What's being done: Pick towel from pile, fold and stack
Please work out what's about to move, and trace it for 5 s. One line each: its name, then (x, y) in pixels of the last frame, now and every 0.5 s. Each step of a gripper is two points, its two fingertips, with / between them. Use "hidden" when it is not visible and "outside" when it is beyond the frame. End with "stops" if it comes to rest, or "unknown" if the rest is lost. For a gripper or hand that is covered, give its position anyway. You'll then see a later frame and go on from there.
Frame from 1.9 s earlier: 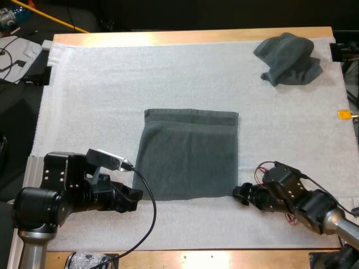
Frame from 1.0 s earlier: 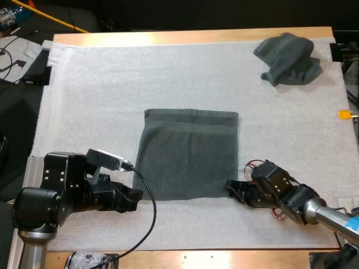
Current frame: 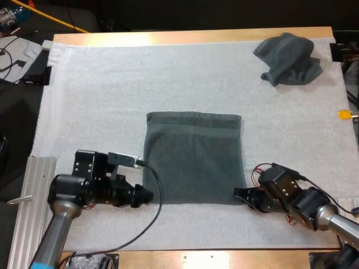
dark grey towel: (194, 159) (194, 159) (194, 159) (195, 164) (196, 176) (196, 183) (195, 172) (196, 161) (196, 158) stops
left gripper: (153, 196)/(150, 196) (156, 194)/(154, 196) (157, 191)/(155, 196) (157, 196)/(155, 201) (157, 211)/(155, 215) (157, 217)/(155, 221) (162, 194)/(161, 197) (163, 168)/(162, 170) (158, 154)/(157, 156) (158, 148)/(158, 150) (165, 139)/(159, 145)
right gripper: (234, 192)/(235, 194) (234, 192)/(235, 194) (234, 192)/(235, 194) (235, 196)/(236, 198) (237, 205)/(238, 208) (236, 208)/(237, 211) (238, 181)/(239, 183) (240, 153)/(241, 155) (241, 141)/(242, 143) (240, 135)/(242, 138) (234, 117)/(240, 127)

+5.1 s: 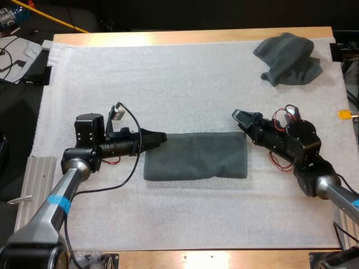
dark grey towel: (196, 156) (196, 156) (196, 156) (196, 156) (196, 156) (196, 156) (196, 156) (195, 156) (204, 157) (240, 161) (238, 163)
left gripper: (166, 137)/(160, 143) (159, 145)/(153, 148) (147, 170)/(140, 174) (145, 200)/(140, 202) (148, 204)/(142, 206) (148, 204)/(142, 206) (148, 204)/(142, 206) (148, 204)/(143, 206) (149, 205)/(144, 206) stops
right gripper: (233, 114)/(240, 125) (241, 128)/(246, 135) (262, 126)/(266, 140) (275, 141)/(274, 151) (263, 140)/(268, 145) (252, 141)/(257, 143) (236, 147)/(243, 146) (224, 152)/(231, 150) (235, 155)/(237, 154) (255, 155)/(256, 157) (239, 154)/(240, 157)

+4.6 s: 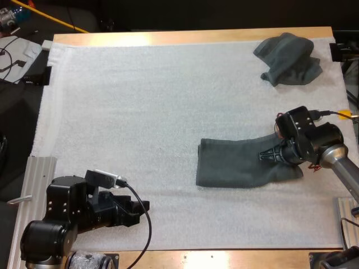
dark grey towel: (247, 161) (236, 163) (225, 164) (223, 165) stops
left gripper: (150, 206)/(144, 207) (151, 207)/(145, 208) (151, 208)/(146, 208) (151, 208)/(146, 208) (151, 208)/(146, 208) (151, 208)/(146, 208) (151, 208)/(146, 208) (154, 197)/(148, 199) (157, 186)/(150, 189) (172, 176)/(165, 178) (196, 168)/(190, 169)
right gripper: (259, 155)/(260, 157) (234, 154)/(235, 156) (209, 153)/(210, 155) (194, 163)/(197, 159) (182, 176)/(185, 170) (185, 170)/(190, 174) (226, 179)/(230, 180) (241, 180)/(245, 187) (256, 182)/(259, 193) (265, 183)/(268, 197) (265, 183)/(268, 197)

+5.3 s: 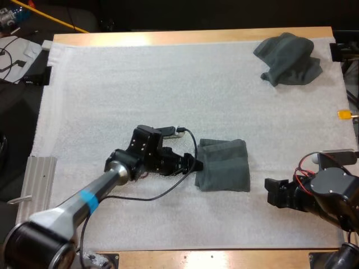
dark grey towel: (222, 165) (222, 165) (205, 163) (188, 161) (152, 161) (100, 163) (93, 164) stops
left gripper: (203, 166)/(198, 167) (206, 164)/(204, 165) (196, 162)/(193, 163) (185, 160)/(182, 161) (156, 160)/(154, 162) (111, 160)/(109, 163) (103, 160)/(103, 162) (104, 151)/(102, 155) (105, 154)/(104, 158) (107, 159)/(106, 163) (108, 152)/(107, 157)

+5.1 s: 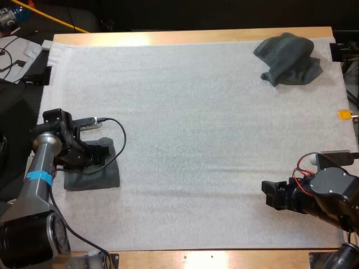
left gripper: (109, 150)/(107, 156) (105, 137)/(104, 143) (117, 143)/(113, 142) (123, 150)/(118, 144) (121, 159)/(115, 150) (117, 171)/(109, 157) (108, 190)/(93, 169) (96, 199)/(63, 193) (95, 234)/(61, 227) (97, 219)/(63, 212) (99, 203)/(65, 197)
right gripper: (262, 186)/(267, 199) (262, 186)/(267, 199) (256, 177)/(262, 194) (263, 158)/(266, 175) (295, 140)/(298, 144) (331, 147)/(339, 139) (352, 156)/(358, 154) (358, 178)/(358, 185) outside outside (357, 189)/(358, 193)

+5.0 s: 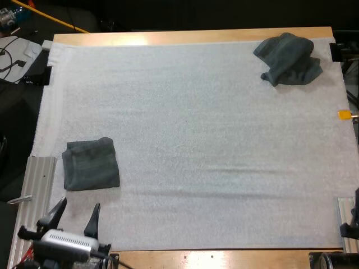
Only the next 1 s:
left gripper: (99, 203)/(65, 197) (104, 200)/(72, 194) (108, 197)/(79, 192)
right gripper: (357, 189)/(358, 193) (348, 187)/(358, 189) (339, 185)/(358, 185)

